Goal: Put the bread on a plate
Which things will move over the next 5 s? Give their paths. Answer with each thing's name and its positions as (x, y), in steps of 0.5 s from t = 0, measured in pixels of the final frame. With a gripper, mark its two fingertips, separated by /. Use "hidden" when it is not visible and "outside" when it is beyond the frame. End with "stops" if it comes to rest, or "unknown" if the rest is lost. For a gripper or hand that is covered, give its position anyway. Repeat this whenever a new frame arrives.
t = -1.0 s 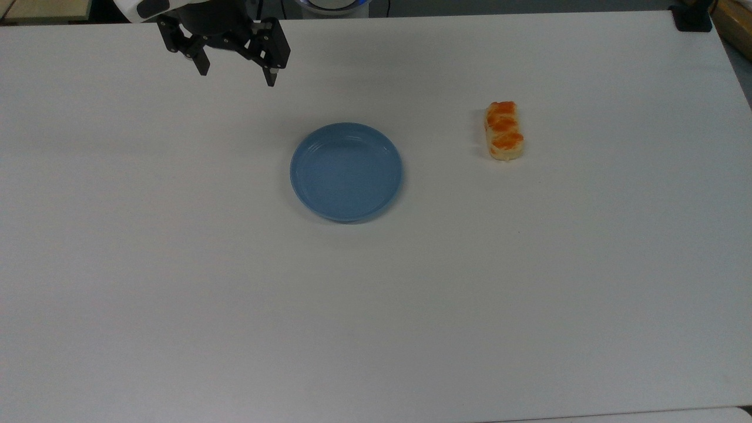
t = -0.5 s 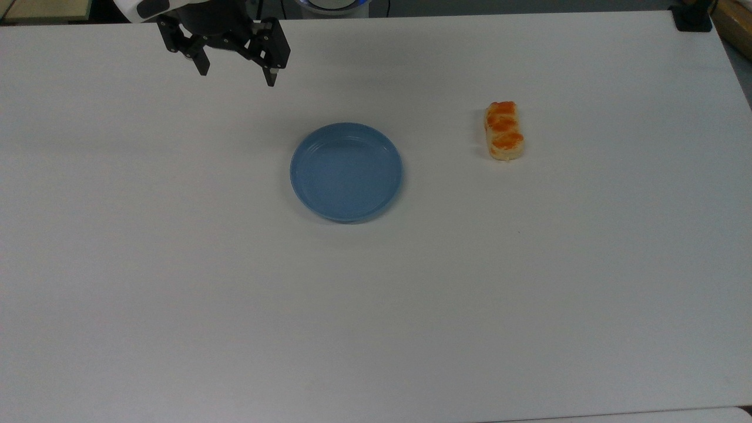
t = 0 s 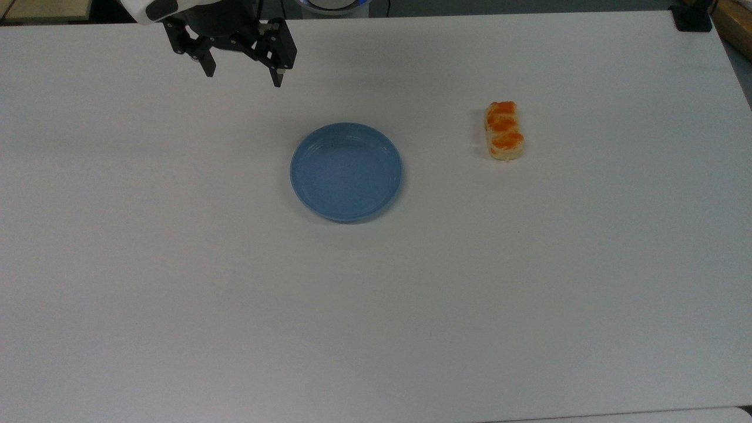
golden-brown bread roll: (504, 130) (504, 130) (504, 130) (504, 130) (504, 130) (505, 129) (504, 114) (464, 77) (370, 77) (340, 128) (348, 161)
gripper: (217, 72)/(277, 81) (278, 78)/(340, 81) (418, 74)/(477, 73) (489, 102)/(542, 104) (502, 122)/(549, 125) (492, 133)/(531, 136) (501, 122)/(512, 123) (456, 70)/(470, 70) (357, 76)/(368, 77) (331, 126)/(341, 127) (345, 165)/(356, 165)

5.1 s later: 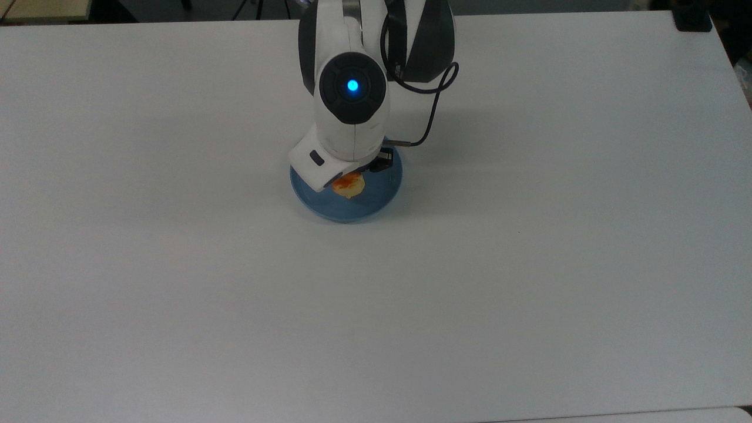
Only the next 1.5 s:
gripper: (344, 169)/(357, 170) (326, 173)/(375, 179) (320, 163)/(373, 170) (270, 117)/(329, 127)

